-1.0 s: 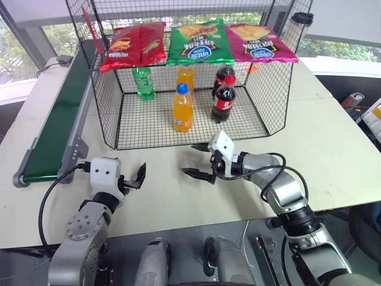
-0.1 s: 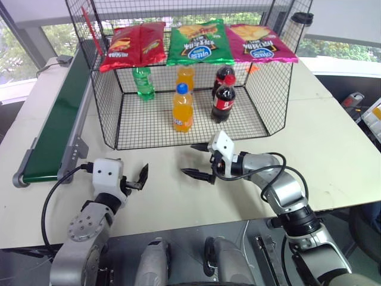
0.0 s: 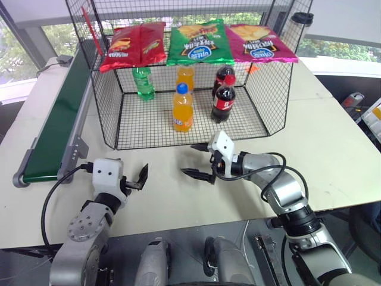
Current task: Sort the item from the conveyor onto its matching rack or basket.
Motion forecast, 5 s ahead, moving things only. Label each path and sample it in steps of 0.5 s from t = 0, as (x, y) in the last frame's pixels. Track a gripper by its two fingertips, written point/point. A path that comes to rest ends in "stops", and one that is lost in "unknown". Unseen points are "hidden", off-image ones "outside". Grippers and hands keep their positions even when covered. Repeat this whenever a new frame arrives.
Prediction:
green soda bottle with yellow cap: hidden hidden (53, 38) (61, 47) (65, 56) (56, 76) (46, 96) (35, 120) (26, 140) (30, 148) (77, 123)
left gripper: (120, 159)/(148, 163) (120, 158)/(148, 163) (120, 157)/(148, 162) (118, 155)/(147, 160) (113, 153)/(143, 157) (81, 155)/(113, 156) (48, 156)/(82, 156) (27, 157)/(62, 156) (20, 155)/(51, 153) (26, 148)/(54, 146) (74, 128)/(103, 127)

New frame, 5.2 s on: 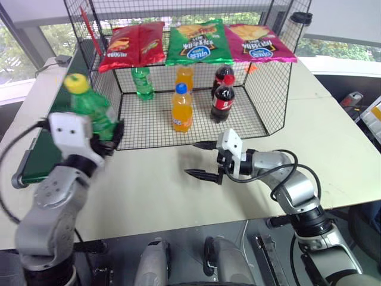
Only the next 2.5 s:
green soda bottle with yellow cap: (96, 113) (136, 116) (143, 112) (143, 116) stops
left gripper: (93, 119)/(123, 120) (129, 120)/(154, 121) (134, 115)/(159, 117) (130, 110)/(160, 112) (126, 107)/(156, 108) (121, 103)/(153, 103)
right gripper: (192, 144)/(184, 170) (195, 136)/(182, 159) (198, 135)/(185, 157) (197, 136)/(185, 158) stops

